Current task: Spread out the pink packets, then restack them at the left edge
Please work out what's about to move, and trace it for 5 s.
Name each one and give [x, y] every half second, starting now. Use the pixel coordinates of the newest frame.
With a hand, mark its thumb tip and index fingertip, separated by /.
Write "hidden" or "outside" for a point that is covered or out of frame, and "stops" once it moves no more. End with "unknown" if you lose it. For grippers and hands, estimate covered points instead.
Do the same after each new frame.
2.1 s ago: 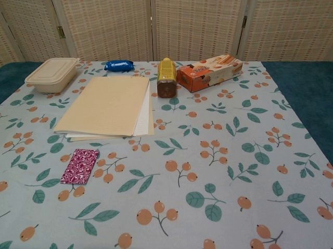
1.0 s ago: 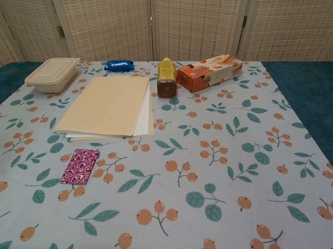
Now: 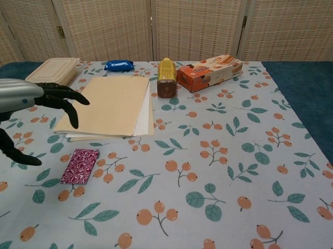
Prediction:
pink patterned packet: [80, 166] [80, 166] [80, 166] [80, 166] [79, 167] [68, 165] [56, 163] [56, 163] [56, 163] [55, 164] [51, 164]
pink patterned packet: [80, 167] [80, 167] [80, 167] [80, 167] [80, 167] [74, 166] [68, 165] [68, 165] [68, 166] [64, 165] [60, 164]
robot hand: [41, 163]/[76, 128] [71, 171]/[91, 140] [80, 182]/[93, 153] [82, 191]/[94, 162] [79, 196]/[89, 168] [61, 188]/[71, 161] [38, 178]/[47, 153] [78, 186]/[87, 159] [81, 192]/[87, 165] [69, 189]/[75, 165] [58, 188]/[64, 162]

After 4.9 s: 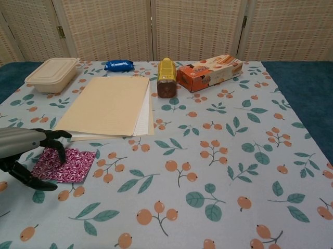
pink patterned packet: [50, 164] [53, 163] [43, 162] [40, 158] [37, 160] [33, 159] [23, 155] [18, 152] stops
pink patterned packet: [60, 164] [61, 164] [50, 163] [44, 160] stops
pink patterned packet: [78, 167] [78, 167] [89, 167] stops
robot hand: [57, 187]/[63, 162] [68, 189]/[74, 162] [59, 189]/[65, 163] [54, 181]/[59, 156] [48, 182]/[53, 159] [44, 179]/[47, 158] [33, 174]/[36, 154] [28, 167]/[30, 146] [12, 163]/[37, 125] [34, 170]/[62, 132] [67, 183]/[98, 144]

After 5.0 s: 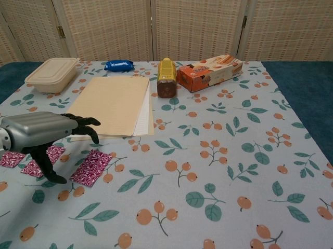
pink patterned packet: [91, 168] [91, 168] [91, 168] [91, 168] [90, 166] [81, 158] [47, 143] [22, 144] [16, 148] [12, 149] [12, 149]
robot hand: [66, 182]/[97, 144] [77, 187]/[106, 148] [79, 187]/[106, 150] [81, 187]/[105, 153] [79, 185]/[101, 151] [67, 175]/[89, 142] [34, 157]/[56, 126] [8, 158]/[32, 129] [1, 162]/[27, 134] [0, 163]/[23, 134] [0, 163]/[24, 134]

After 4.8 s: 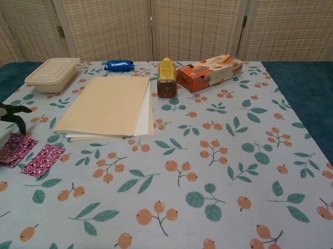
pink patterned packet: [43, 160] [43, 160] [43, 160] [43, 160] [43, 160] [43, 160] [43, 160] [43, 160] [42, 157] [26, 148] [18, 147]
robot hand: [0, 163]/[23, 134] [0, 163]/[24, 134] [0, 164]/[28, 133] [5, 165]/[36, 130] [25, 174]/[56, 138] [32, 177]/[63, 142] [32, 178]/[61, 144] [32, 178]/[57, 146] [28, 172]/[52, 142] [13, 162]/[35, 132] [3, 162]/[27, 132]

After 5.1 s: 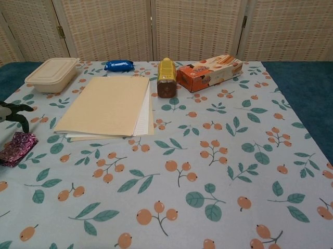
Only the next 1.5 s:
robot hand: [2, 162]/[27, 133] [0, 163]/[24, 133] [5, 164]/[29, 133] [3, 160]/[30, 123]

